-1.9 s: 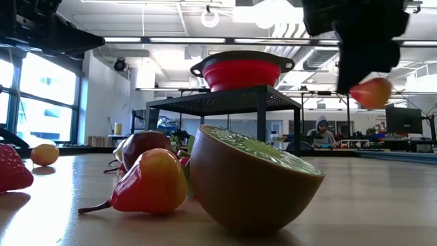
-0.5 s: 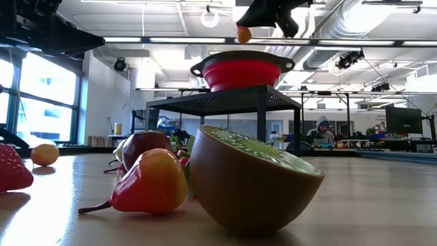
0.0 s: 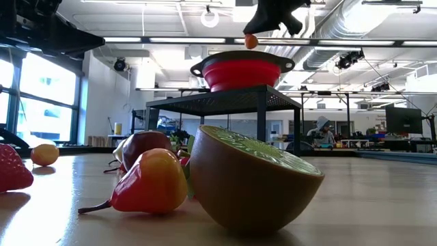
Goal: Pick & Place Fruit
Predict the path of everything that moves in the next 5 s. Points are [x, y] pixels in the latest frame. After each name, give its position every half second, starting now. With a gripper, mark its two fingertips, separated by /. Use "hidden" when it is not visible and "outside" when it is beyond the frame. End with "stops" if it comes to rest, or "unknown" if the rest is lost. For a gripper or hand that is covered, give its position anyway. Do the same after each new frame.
robot's right gripper: [245, 32]/[245, 32] [249, 56]/[249, 56] [252, 62]/[252, 62] [249, 59]/[253, 61] [243, 29]/[244, 29] [244, 4]/[244, 4] outside outside outside outside [273, 8]/[273, 8]

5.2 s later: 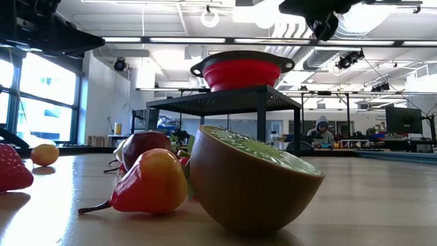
red colander with black rim: [242, 71] [242, 71] [242, 71] [242, 71] [242, 71] [241, 68] [235, 69] stops
robot's left gripper: [104, 44]/[103, 43] [104, 46]/[103, 45] [108, 50]/[108, 50] [108, 50]/[108, 49] [107, 48]/[107, 47] [122, 50]/[122, 48] [128, 28]/[128, 28] [127, 27]/[126, 26] [125, 32]/[125, 31] stops
robot's right gripper: [279, 9]/[279, 9] [295, 32]/[295, 32] [293, 41]/[293, 41] [288, 51]/[288, 51] [261, 52]/[261, 52] [258, 58]/[258, 58] [258, 48]/[258, 48] [269, 24]/[269, 24] [275, 13]/[275, 13] [275, 6]/[275, 6] outside

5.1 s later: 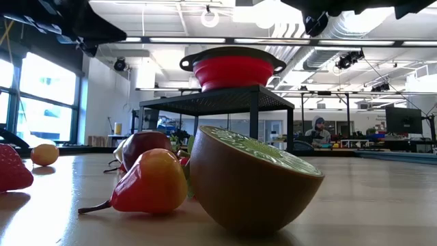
robot's left gripper: [127, 38]/[127, 37] [129, 45]/[129, 44] [129, 32]/[129, 31] [134, 26]/[133, 24] [123, 56]/[122, 55] [127, 64]/[126, 64] [146, 96]/[146, 96] [150, 98]/[150, 98] [152, 103]/[150, 101] [152, 105]/[148, 101] [144, 129]/[136, 125]
robot's right gripper: outside [285, 5]/[285, 5] [284, 6]/[284, 6] [287, 24]/[287, 24] [286, 25]/[286, 25] [287, 26]/[287, 26] [287, 28]/[287, 28] stops

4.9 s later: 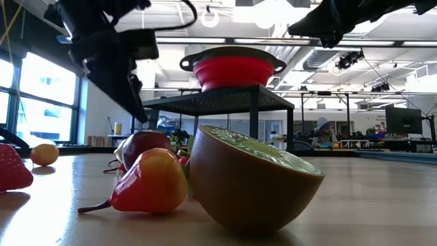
yellow pear: [131, 152] hidden hidden hidden hidden hidden hidden hidden hidden [145, 120] [166, 68]
robot's left gripper: [145, 123]/[138, 119] [144, 151]/[135, 150] [142, 166]/[132, 169] [143, 166]/[134, 168] [145, 165]/[136, 168] [145, 165]/[137, 168] [145, 165]/[137, 168] [144, 165]/[139, 167] [144, 166]/[139, 167] [145, 157]/[139, 155] [174, 84]/[169, 75]

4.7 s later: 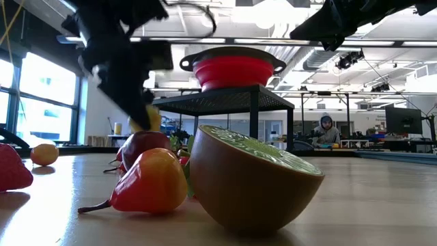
yellow pear: [145, 120] [177, 43] [199, 0] [220, 18] hidden hidden hidden hidden hidden hidden hidden
robot's left gripper: [154, 134]/[148, 130] [187, 58]/[182, 46] [209, 2]/outside [226, 27]/[234, 21] [230, 62]/[240, 57] [229, 73]/[239, 68] [226, 76]/[239, 69] [229, 58]/[238, 53] [221, 31]/[221, 31] [179, 38]/[179, 38] [136, 81]/[136, 81]
robot's right gripper: [290, 35]/[290, 35] [291, 38]/[291, 38] [294, 45]/[294, 45] [294, 45]/[294, 45] [294, 47]/[294, 47] [295, 48]/[295, 48] [295, 48]/[295, 49] [296, 50]/[296, 50] [296, 51]/[296, 51] [295, 47]/[295, 47] [294, 46]/[294, 46]

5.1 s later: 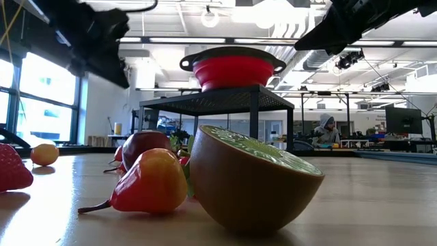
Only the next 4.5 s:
robot's left gripper: [127, 88]/[127, 88] [102, 123]/[102, 123] [101, 127]/[101, 127] [94, 130]/[102, 127] [89, 133]/[108, 124] [96, 129]/[114, 121] [119, 116]/[137, 105] [126, 143]/[146, 136] [123, 155]/[141, 151] [121, 161]/[137, 158]

